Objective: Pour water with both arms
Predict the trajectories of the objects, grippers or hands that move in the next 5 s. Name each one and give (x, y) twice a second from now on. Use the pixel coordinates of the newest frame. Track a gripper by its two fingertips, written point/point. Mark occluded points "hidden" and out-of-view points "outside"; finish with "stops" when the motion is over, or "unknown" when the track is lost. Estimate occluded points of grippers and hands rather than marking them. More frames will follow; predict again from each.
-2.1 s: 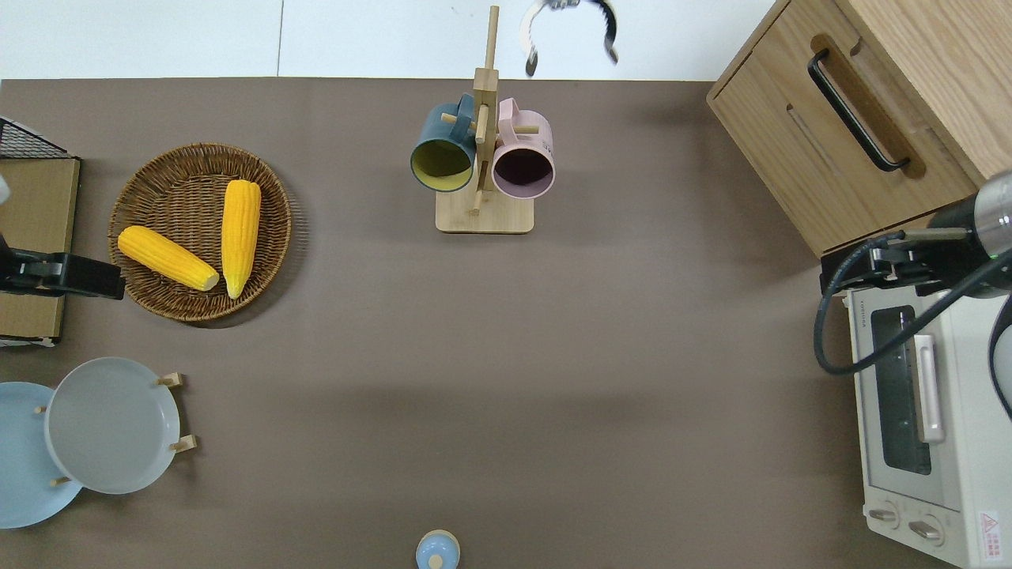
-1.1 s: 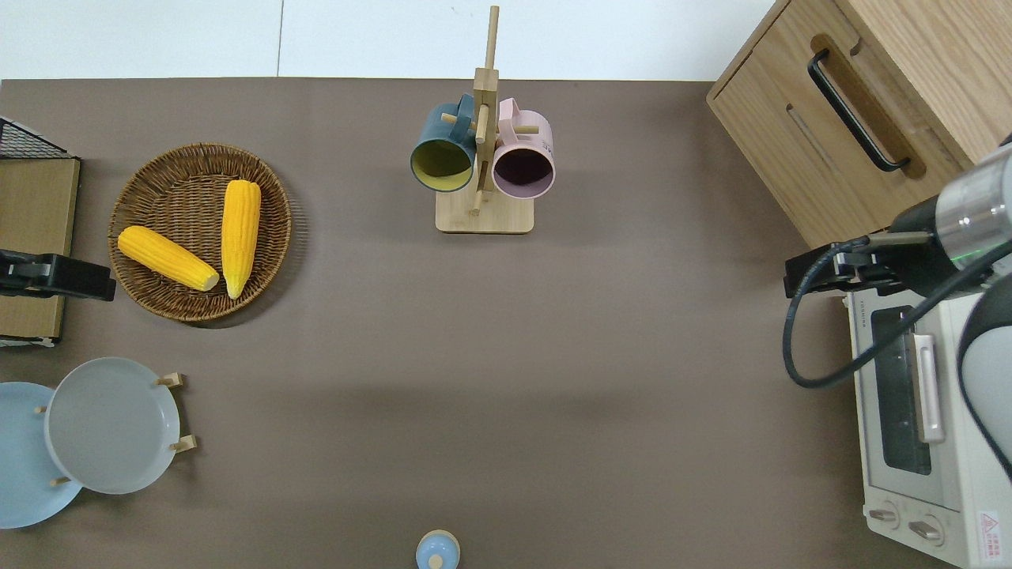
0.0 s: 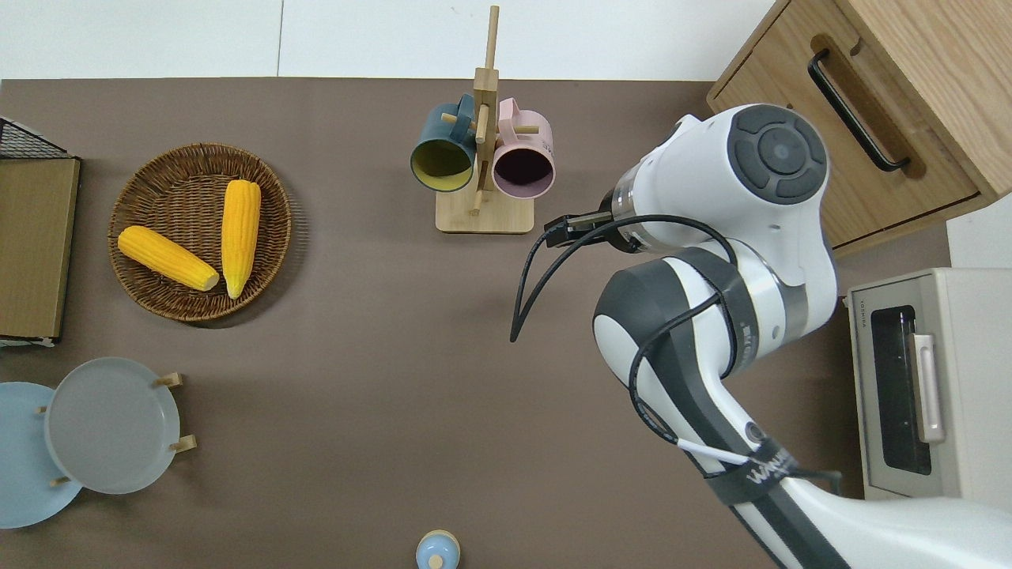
pink mug: (523, 153) (523, 153) (525, 150) (526, 145) (530, 141) (540, 139) (580, 141) (609, 209) (583, 280) (491, 328) (419, 354)
right gripper: (546, 239)/(547, 226) (522, 196)/(528, 211) (523, 169)/(529, 189) (525, 161)/(531, 182) (530, 159)/(536, 179) (539, 157)/(545, 177) (577, 158)/(584, 179) (602, 213)/(608, 234) (578, 259)/(583, 275) (484, 302)/(487, 317) (409, 332)/(411, 346)

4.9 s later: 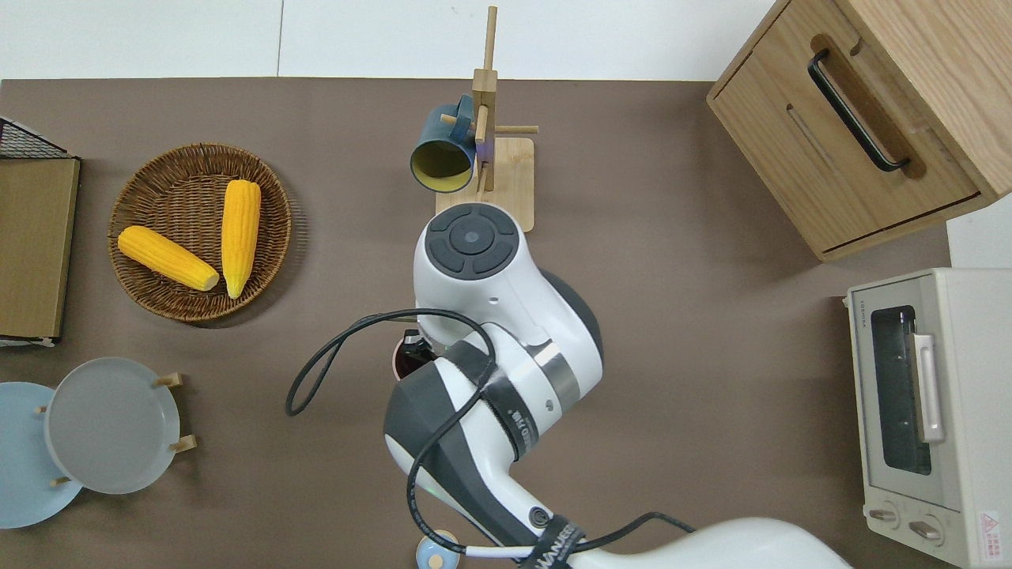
pink mug: (424, 354) (387, 356) (380, 345) stops
white and clear water bottle: hidden (16, 277) (90, 317) (176, 340) (258, 361) (314, 389) (346, 416) (361, 427) stops
left gripper: outside outside (76, 338)/(100, 296) (155, 355)/(183, 315) (242, 374)/(274, 338) (296, 397)/(331, 369) (327, 419)/(366, 400) (340, 421)/(382, 409) (344, 411)/(392, 403) (342, 402)/(395, 394) (337, 401)/(392, 395)
right gripper: (414, 332)/(416, 346) (377, 332)/(379, 346) (365, 319)/(365, 336) (486, 273)/(484, 296) (626, 229)/(622, 256) (752, 231)/(750, 258) (787, 235)/(787, 261) (801, 233)/(801, 259) stops

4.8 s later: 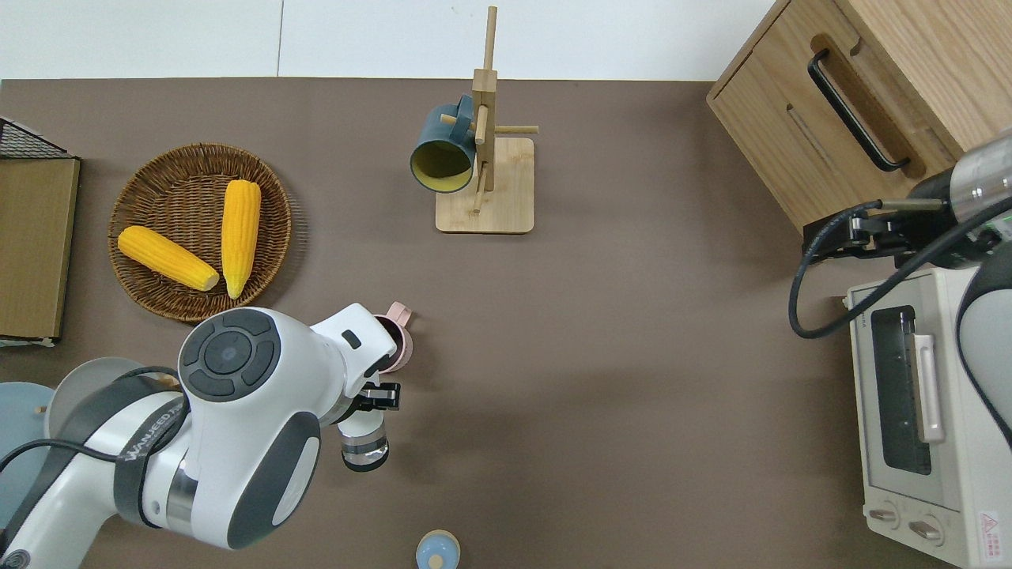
white and clear water bottle: (362, 427) (356, 422) (349, 419) (346, 414) (348, 409) (346, 408) (349, 411) (348, 423) (345, 430) stops
left gripper: (340, 405)/(394, 397) (333, 397)/(389, 393) (324, 392)/(383, 390) (319, 389)/(376, 392) (321, 387)/(378, 390) (319, 386)/(376, 389) (322, 387)/(379, 392) (321, 399)/(378, 405) stops

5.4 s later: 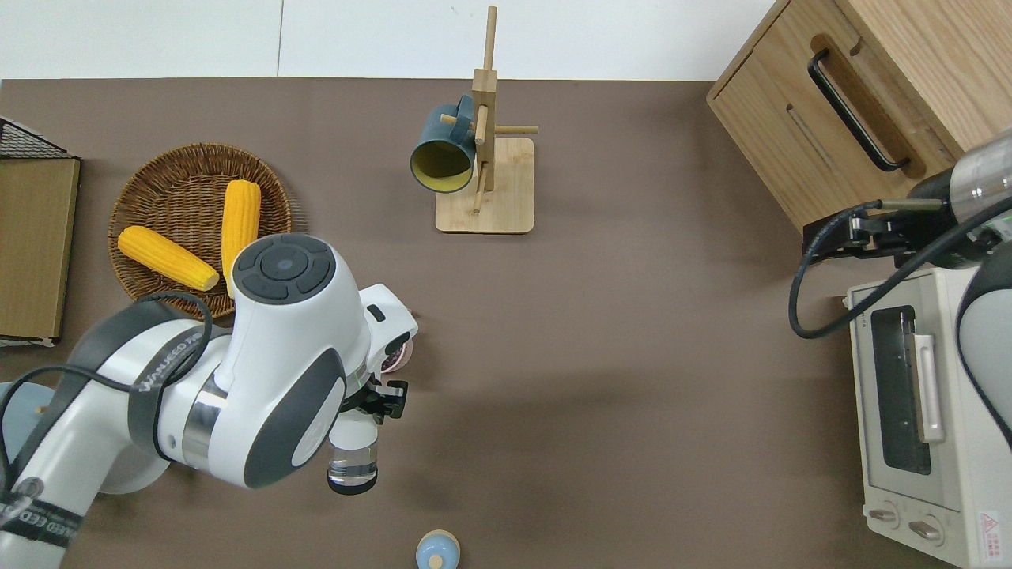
white and clear water bottle: (354, 444) (368, 449) (369, 453) (313, 423) (165, 349) (36, 294) hidden hidden hidden hidden hidden
left gripper: (332, 409)/(392, 408) (342, 418)/(401, 414) (346, 433)/(396, 426) (292, 419)/(337, 399) (142, 361)/(177, 323) outside outside outside outside outside outside

